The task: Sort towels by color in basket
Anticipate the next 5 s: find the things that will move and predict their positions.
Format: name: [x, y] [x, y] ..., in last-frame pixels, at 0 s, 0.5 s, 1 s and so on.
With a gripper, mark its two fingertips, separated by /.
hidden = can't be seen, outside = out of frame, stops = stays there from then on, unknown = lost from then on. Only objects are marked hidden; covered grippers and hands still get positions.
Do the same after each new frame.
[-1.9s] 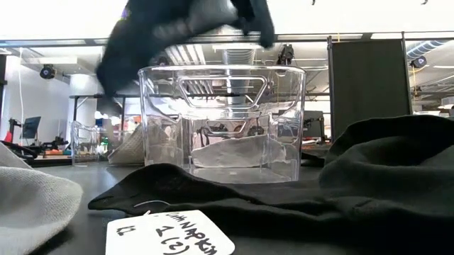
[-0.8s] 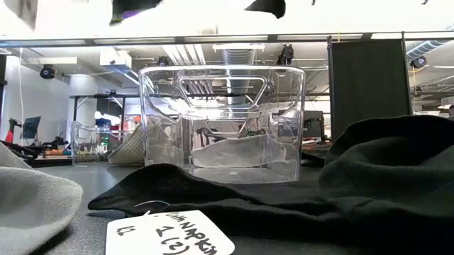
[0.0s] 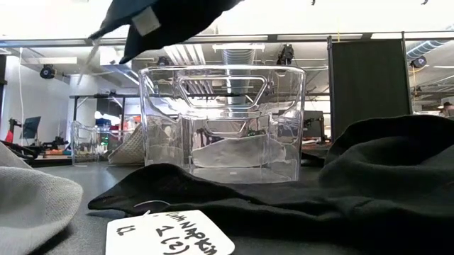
navy blue towel: [170, 8] [179, 18] [186, 11] [205, 19] [216, 14] [220, 9] [221, 7] [220, 2] [219, 2] [217, 8] [215, 14]

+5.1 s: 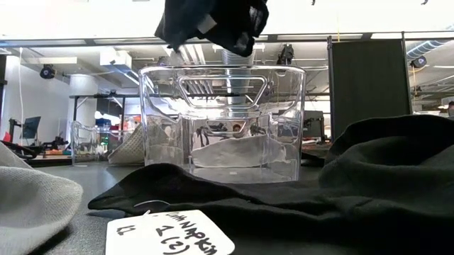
navy blue towel: [214, 16] [213, 18] [228, 27] [248, 23] [242, 60] [235, 98] [230, 119] [226, 129] [222, 138] [222, 140] [223, 142]
left gripper: outside outside outside [173, 1]/[169, 0] [168, 1]/[164, 0] [163, 1]/[159, 0] [162, 2]/[162, 0] [164, 3]/[170, 0] [166, 4]/[176, 1] stops
right gripper: outside outside outside outside outside [228, 86]/[233, 88] [225, 95]/[230, 97] [220, 110]/[225, 111] [216, 121]/[221, 122] [220, 121]/[225, 122] [223, 121]/[228, 122]

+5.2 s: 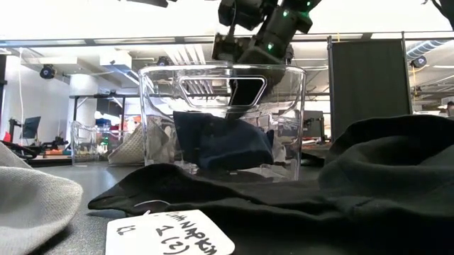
left gripper: [167, 4]/[177, 0] [167, 4]/[172, 0] [166, 4]/[167, 1] [162, 3]/[159, 1] [94, 27]/[75, 34] outside outside outside outside outside [11, 130]/[6, 132]
right gripper: [224, 121]/[230, 122] [224, 112]/[230, 112] [225, 102]/[231, 103] [234, 80]/[240, 81] [267, 39]/[272, 42] [277, 24]/[280, 28] [276, 29]/[280, 34] [274, 40]/[279, 44] [273, 50]/[278, 55] [272, 52]/[277, 57] [266, 41]/[270, 46]

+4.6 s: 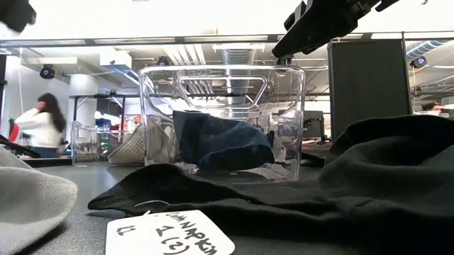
light gray towel: [19, 200] [24, 190] [94, 84] [107, 81] [121, 78] [126, 76] [127, 75] [122, 77] [112, 80] [102, 84] [95, 84]
right gripper: [272, 52]/[277, 57] [265, 38]/[268, 43] [246, 3]/[249, 8] [229, 13]/[233, 16] [212, 22]/[218, 24] [190, 14]/[200, 24] [178, 2]/[187, 10] outside outside outside outside

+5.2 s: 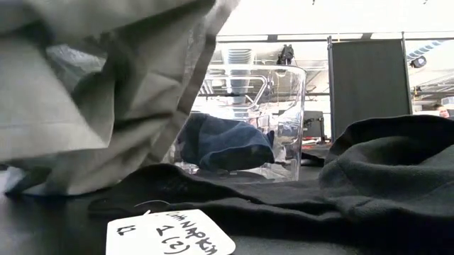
light gray towel: [94, 84] [106, 81] [138, 74] [135, 71] [119, 77] [89, 82] [74, 85] stops

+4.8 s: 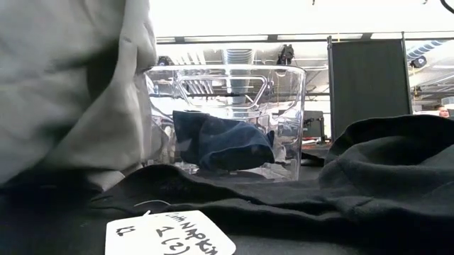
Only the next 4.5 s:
light gray towel: [71, 89] [75, 85] [131, 85] [129, 84] [125, 87] [121, 89] [126, 89] [148, 89] [164, 92] [163, 97]

